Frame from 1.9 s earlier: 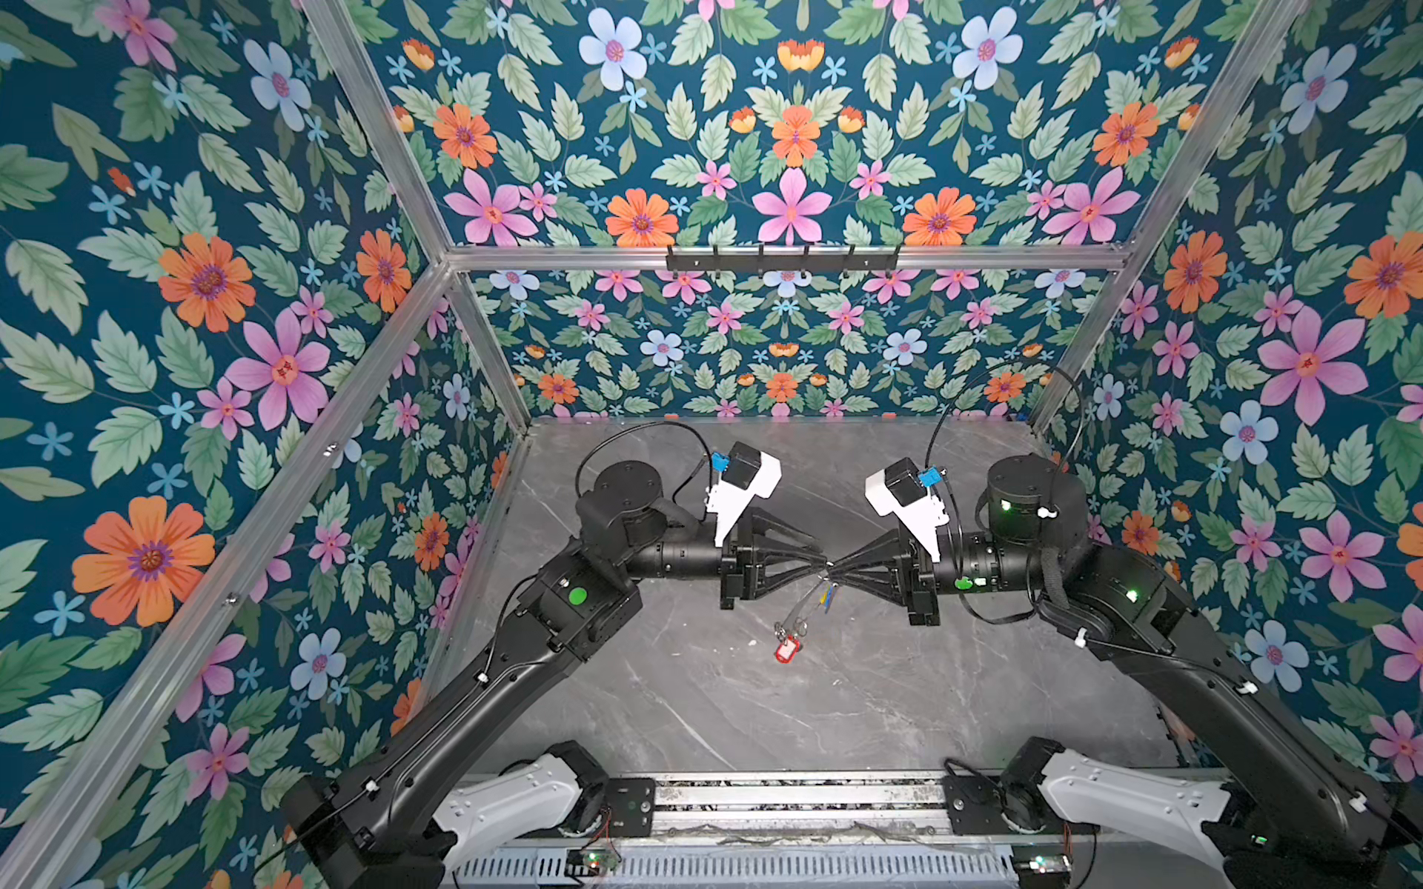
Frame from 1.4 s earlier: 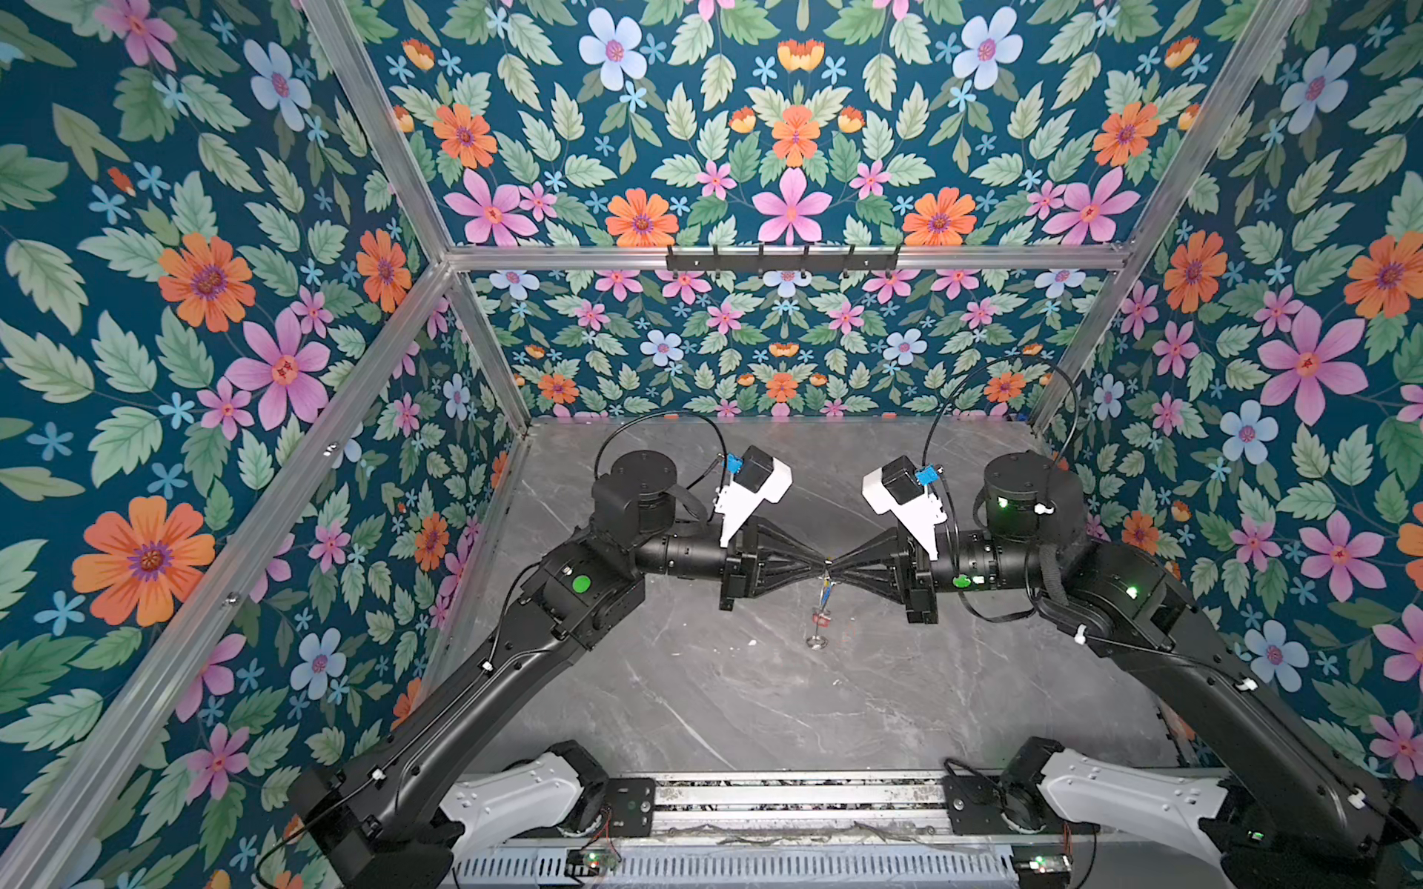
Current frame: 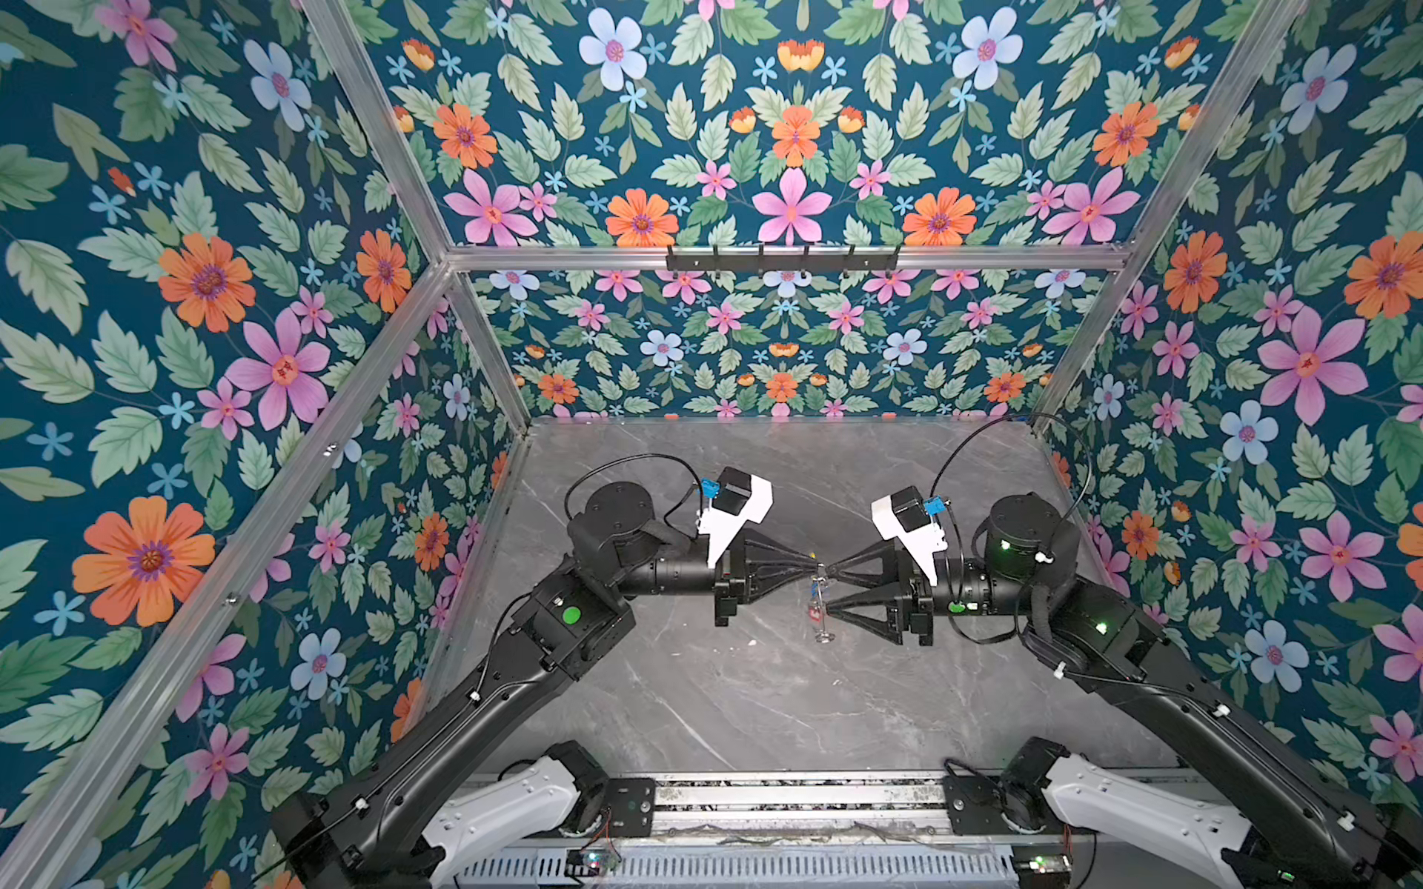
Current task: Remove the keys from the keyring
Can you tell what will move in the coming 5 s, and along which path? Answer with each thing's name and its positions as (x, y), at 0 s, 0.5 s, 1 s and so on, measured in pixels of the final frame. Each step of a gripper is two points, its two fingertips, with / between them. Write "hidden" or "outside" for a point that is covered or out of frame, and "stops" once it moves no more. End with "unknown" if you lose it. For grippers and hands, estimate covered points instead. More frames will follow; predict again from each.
large metal keyring with yellow sleeve: (818, 602) (810, 605) (805, 607) (784, 600) (784, 589) (767, 587) (766, 594) (755, 590) (761, 587) stops
blue-headed key: (814, 596) (819, 598) (821, 597) (808, 597) (796, 596) (776, 589) (779, 594) (832, 558) (855, 614) (876, 644) (878, 640)
red-headed key: (823, 631) (801, 625) (795, 641) (763, 646) (787, 616) (745, 618) (769, 636) (745, 615) (751, 629) (753, 619) (766, 612)
robot's left gripper: (819, 569)/(819, 570) (820, 572)/(820, 572) (813, 564)/(813, 564) (801, 552)/(801, 552) (791, 552)/(791, 552) (782, 549)/(782, 549) (770, 553)/(770, 553) (755, 547)/(755, 548) stops
robot's right gripper: (828, 606)/(829, 574) (818, 593)/(817, 577) (815, 585)/(815, 583) (800, 583)/(800, 582) (793, 587)/(792, 585) (768, 577)/(768, 576) (767, 583)/(767, 582) (837, 540)/(837, 539) (852, 615)/(853, 615) (865, 627)/(891, 631) (862, 556)/(890, 554)

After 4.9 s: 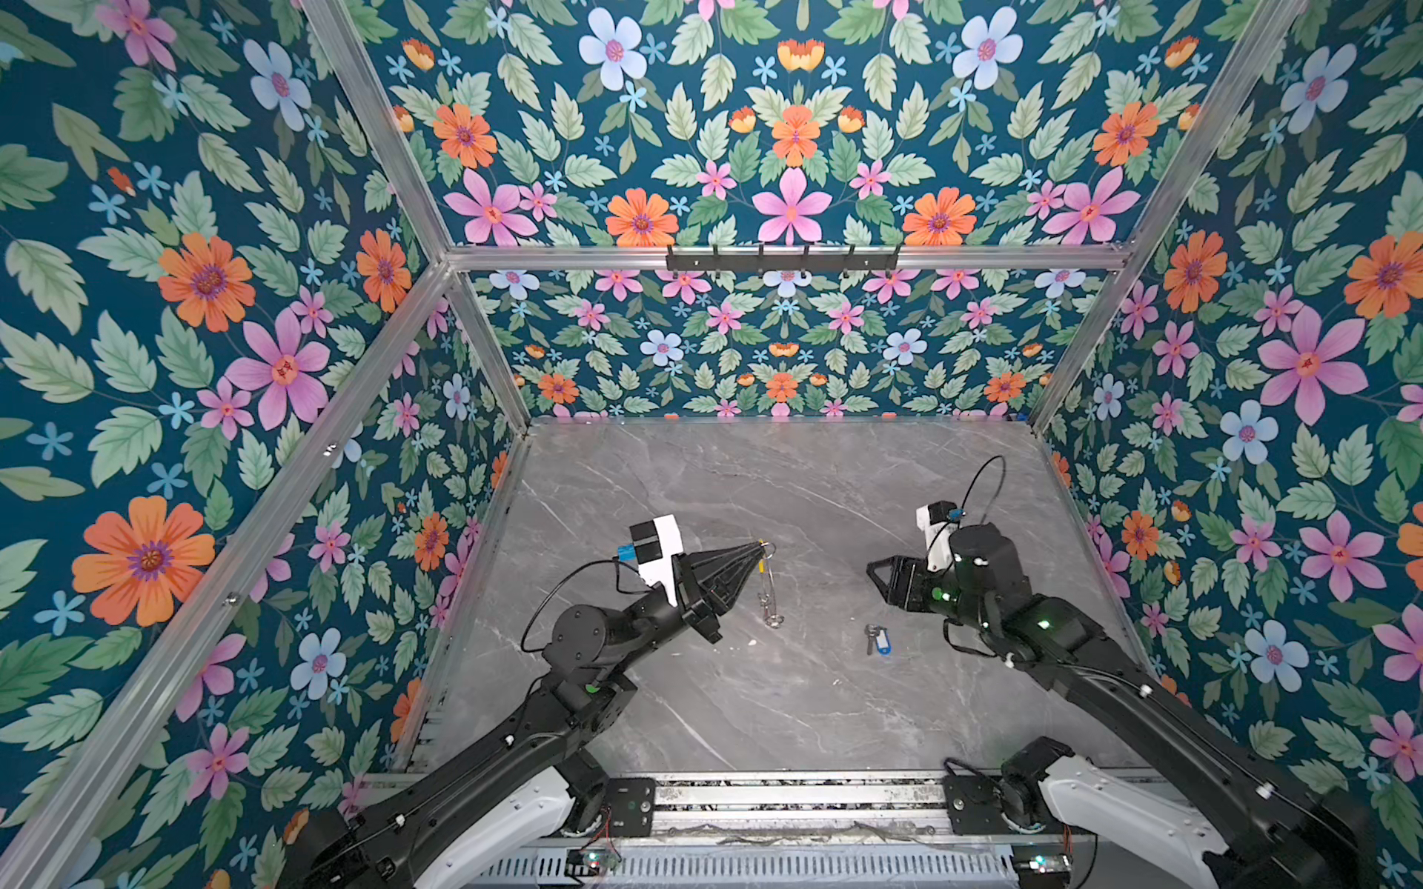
large metal keyring with yellow sleeve: (767, 582) (767, 572) (770, 565) (791, 561) (815, 548) (806, 535) (797, 521) (786, 510) stops
red-headed key: (769, 613) (755, 606) (744, 596) (763, 590) (804, 592) (800, 581) (797, 571) stops
robot's left gripper: (762, 547)/(762, 548) (768, 527)/(768, 527) (767, 524)/(767, 524) (753, 517)/(767, 539) (772, 537)/(783, 558) (796, 556)/(797, 560) (785, 532)/(786, 534) (776, 496)/(777, 497) stops
robot's right gripper: (868, 570)/(897, 573) (791, 575)/(817, 545) (781, 554)/(791, 543) (821, 534)/(822, 534) (840, 547)/(840, 546) (829, 540)/(830, 539) (845, 533)/(857, 515) (827, 565)/(845, 551) (797, 567)/(814, 552) (799, 555)/(808, 549) (799, 558)/(801, 555)

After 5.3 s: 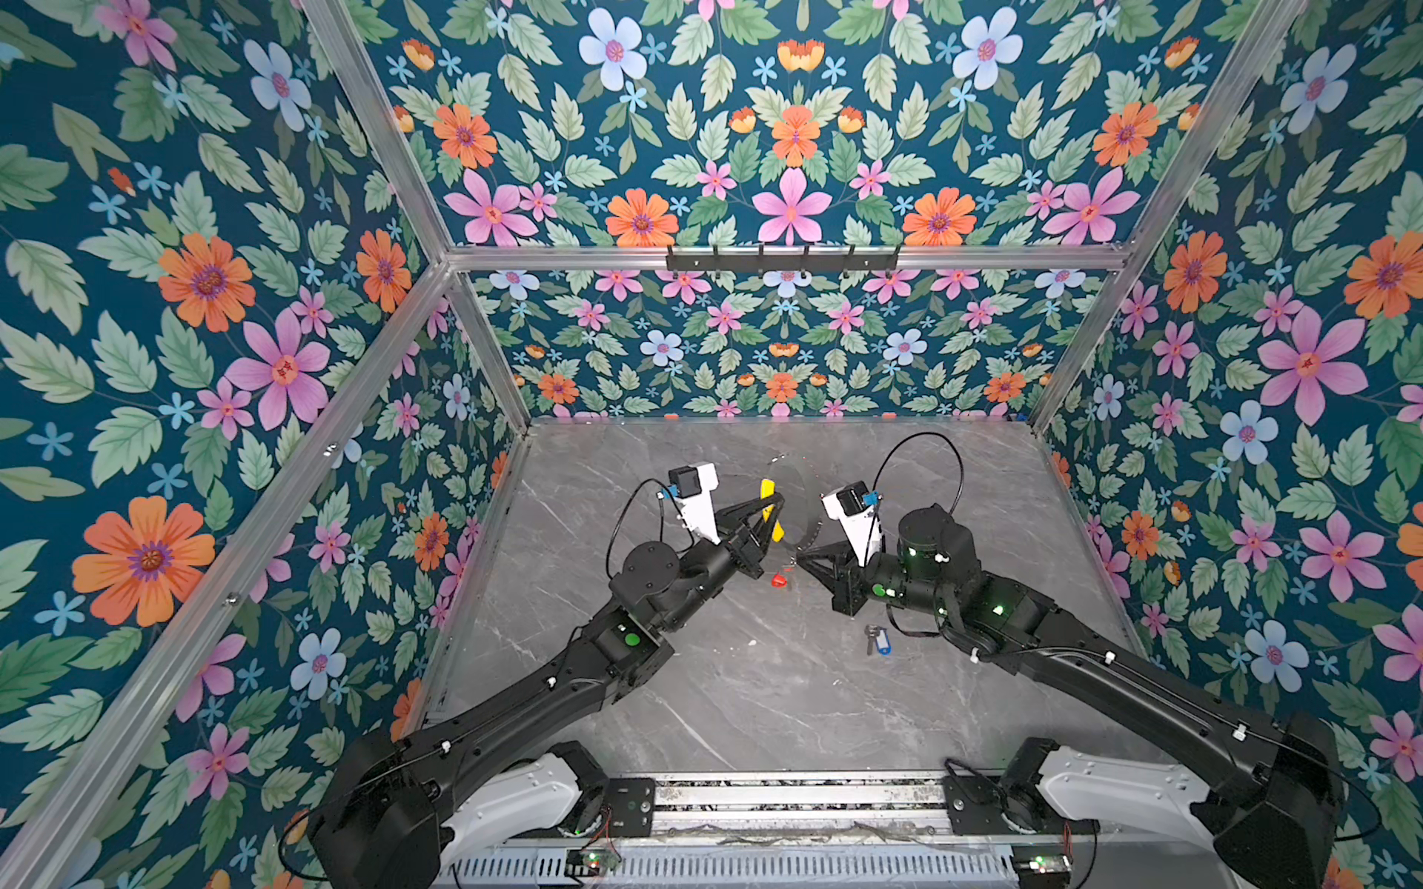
large metal keyring with yellow sleeve: (789, 511) (789, 507) (783, 506) (783, 526) (826, 592) (817, 588) (827, 632) (827, 634) (825, 622) (820, 612) (809, 604)
red-headed key: (780, 578) (793, 581) (800, 572) (809, 558) (826, 572) (832, 589) (834, 602) (832, 598) (828, 590) (825, 586) (815, 579)
robot's left gripper: (781, 497)/(782, 498) (773, 494)/(775, 495) (776, 496)/(782, 497) (768, 521)/(784, 526) (764, 560)/(778, 572) (800, 569)/(804, 586) (828, 571)/(827, 582) (828, 570)/(827, 582) (823, 555)/(825, 569) (826, 565)/(826, 569) (820, 553)/(820, 553)
robot's right gripper: (798, 559)/(799, 558) (804, 560)/(805, 560) (810, 552)/(810, 551) (814, 538)/(815, 537) (836, 553)/(837, 552) (840, 577)/(840, 576) (837, 584)/(837, 583) (837, 576)/(838, 575) (836, 575)/(836, 575) (830, 568)/(830, 567) (841, 573)/(851, 554)

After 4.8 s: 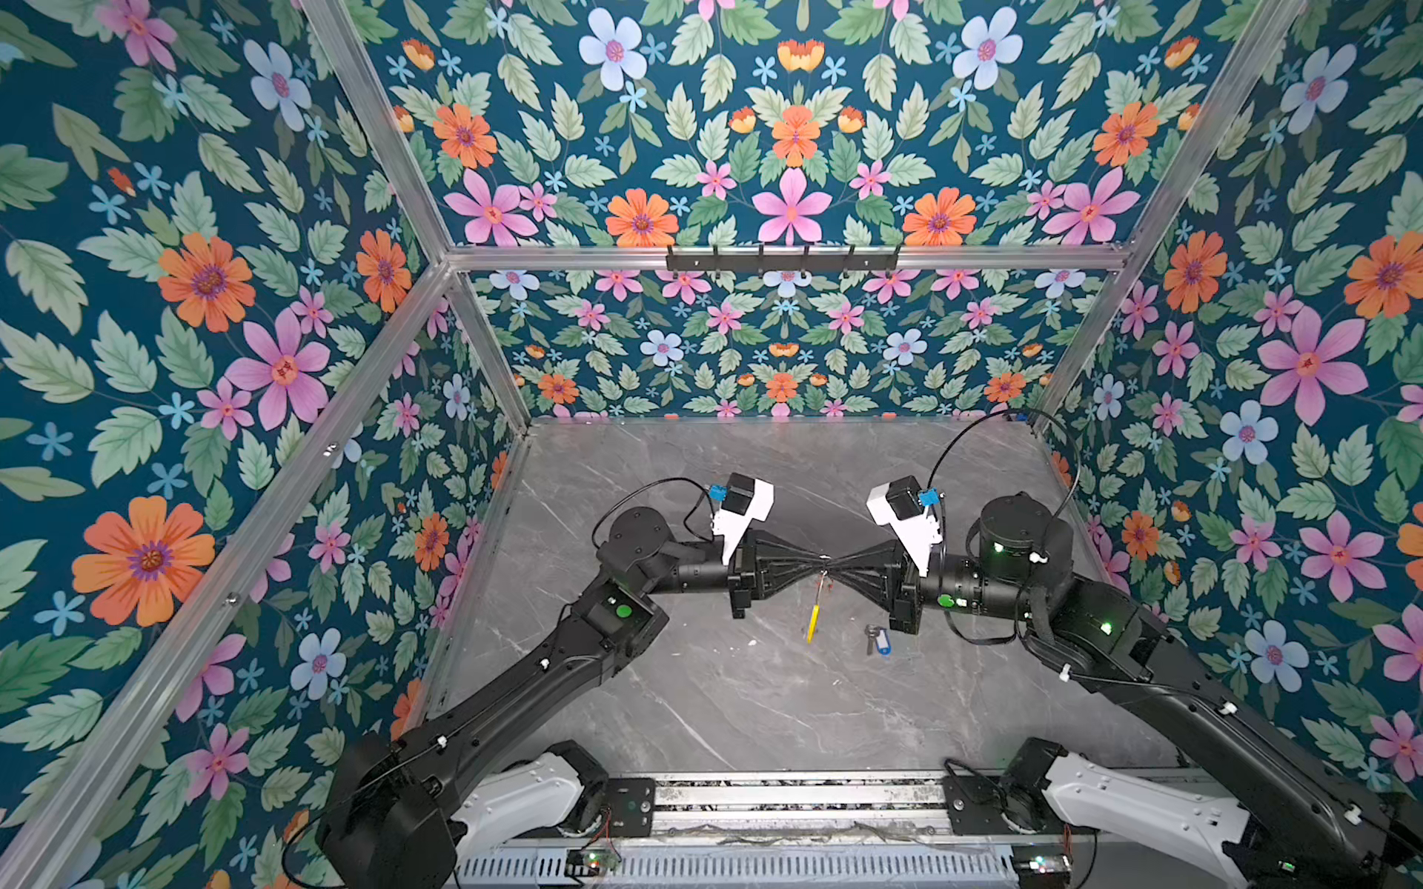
red-headed key: (823, 585) (807, 572) (803, 558) (799, 565) (809, 585) (807, 594) (812, 595) (814, 596) (826, 599) stops
robot's left gripper: (825, 563)/(825, 563) (814, 535)/(814, 535) (805, 525)/(805, 525) (805, 534)/(805, 534) (810, 562)/(810, 562) (817, 571)/(817, 572) (819, 570)/(819, 570) (817, 566)/(817, 566) (815, 572)/(815, 572) (817, 583)/(817, 583) (821, 599)/(821, 599)
robot's right gripper: (830, 568)/(830, 566) (852, 565)/(869, 543) (849, 563)/(868, 542) (838, 564)/(860, 540) (824, 595)/(837, 565) (817, 599)/(822, 574) (813, 595)/(815, 581) (809, 593)/(810, 592) (828, 593)/(828, 591) stops

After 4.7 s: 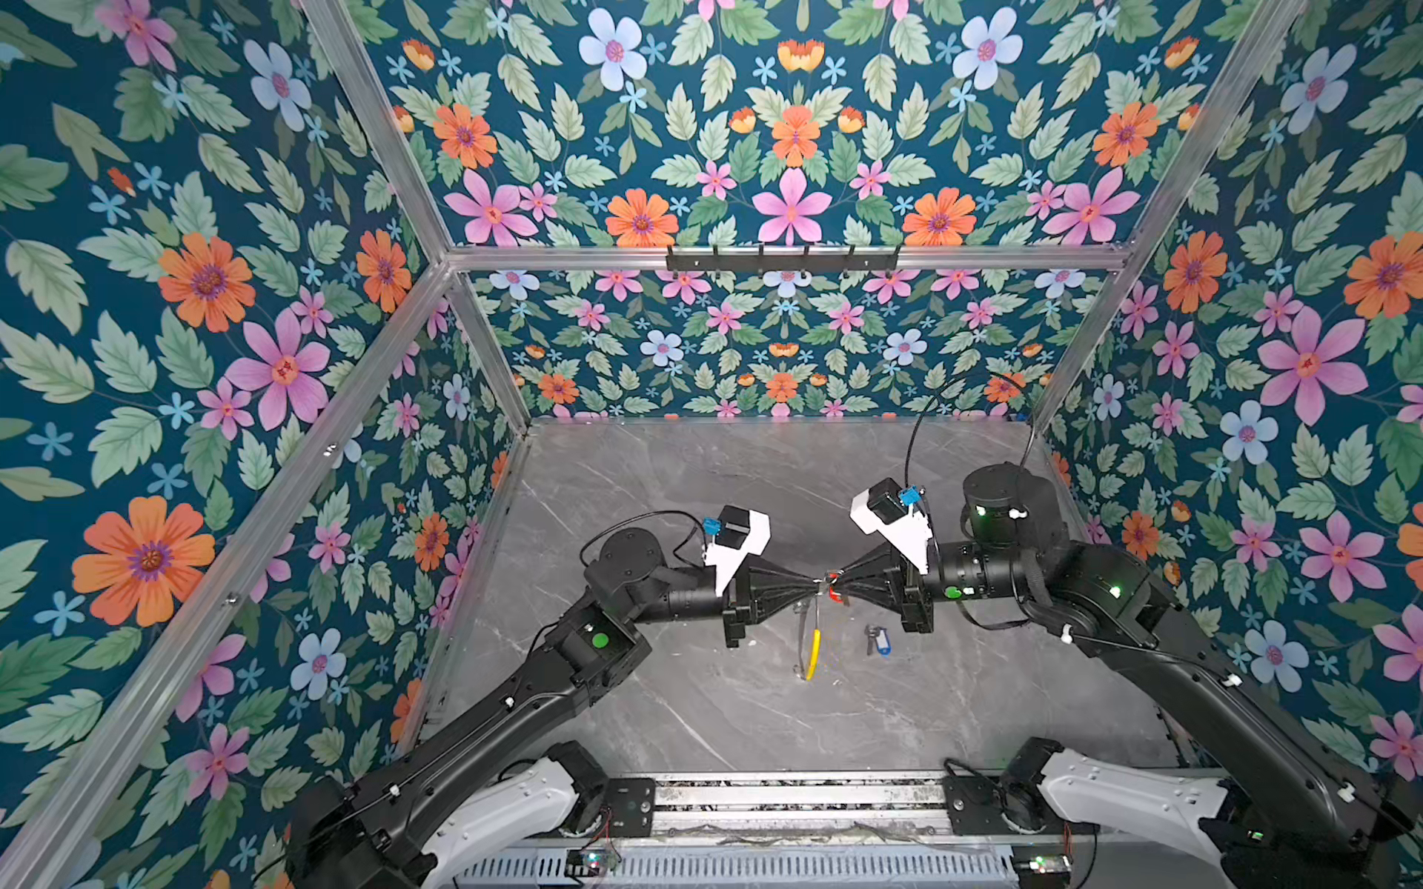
large metal keyring with yellow sleeve: (809, 633) (819, 633) (825, 632) (807, 619) (807, 600) (801, 596) (792, 602) (807, 592) (800, 599) (802, 606) (818, 610)
red-headed key: (836, 593) (834, 603) (830, 610) (816, 598) (811, 582) (803, 572) (801, 575) (802, 571) (802, 574) (812, 582) (824, 588)
robot's left gripper: (819, 589)/(819, 589) (821, 603)/(821, 603) (819, 604)/(819, 604) (806, 569)/(806, 569) (805, 556)/(805, 556) (799, 547)/(799, 547) (795, 548)/(795, 548) (794, 547)/(794, 547) (794, 547)/(794, 547) (796, 529)/(801, 551) (823, 551)/(825, 564)
robot's right gripper: (833, 583)/(833, 582) (835, 592)/(835, 591) (829, 599)/(829, 597) (817, 590)/(818, 589) (812, 583)/(814, 577) (853, 566)/(863, 535) (813, 550)/(818, 526) (805, 547)/(806, 539) (803, 547)/(803, 546) (827, 562)/(827, 561) (836, 563)/(836, 563)

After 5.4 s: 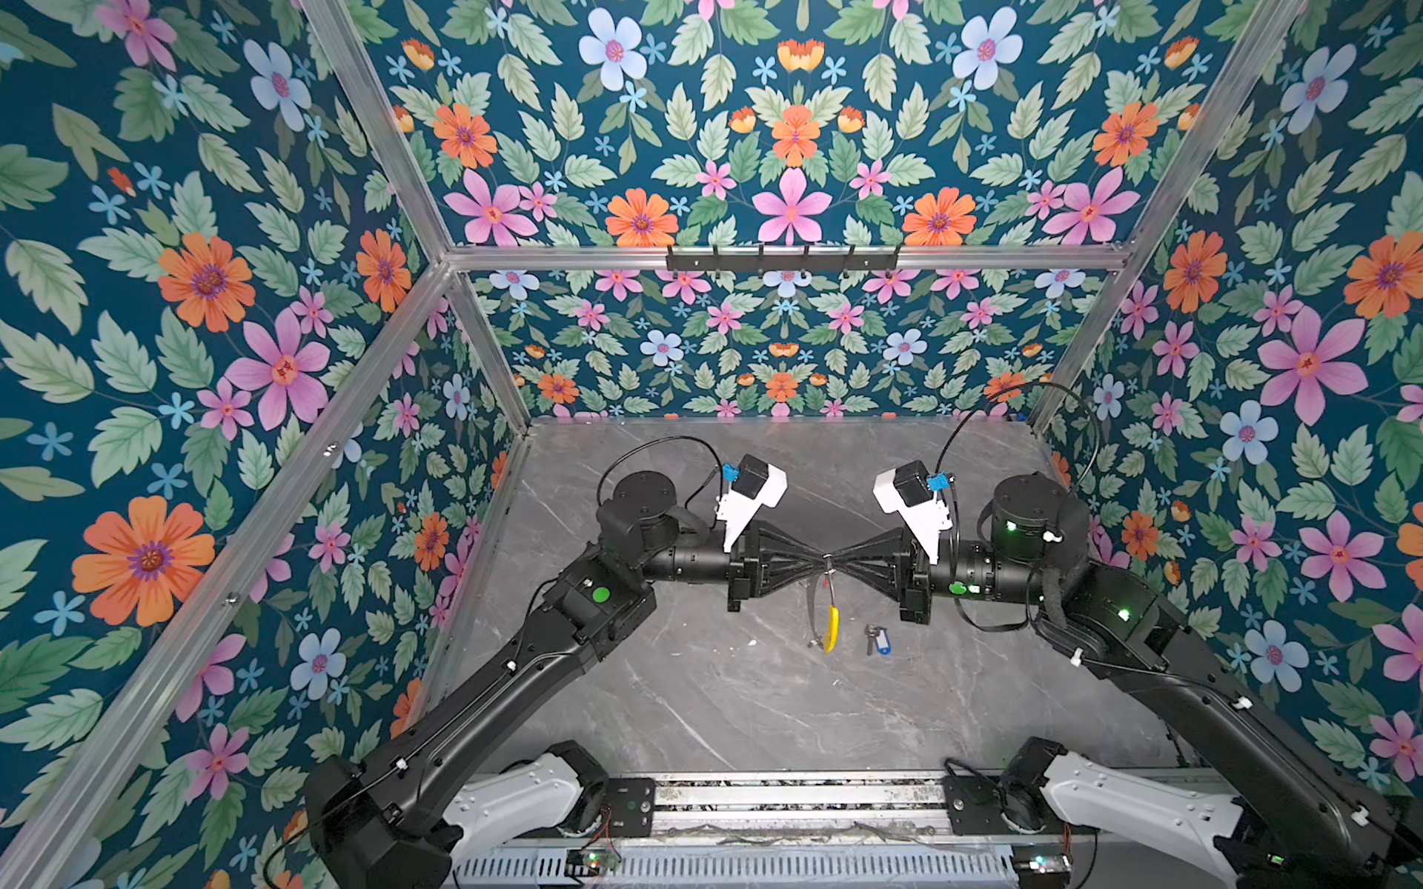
robot's right gripper: (834, 559)/(834, 558) (840, 568)/(848, 546) (834, 596)/(839, 564) (829, 586)/(830, 578) (826, 586)/(826, 585) (848, 590)/(849, 565) (829, 576)/(830, 554) (821, 576)/(821, 567) (822, 576)/(822, 575) (838, 580)/(838, 579) (835, 570)/(836, 570)

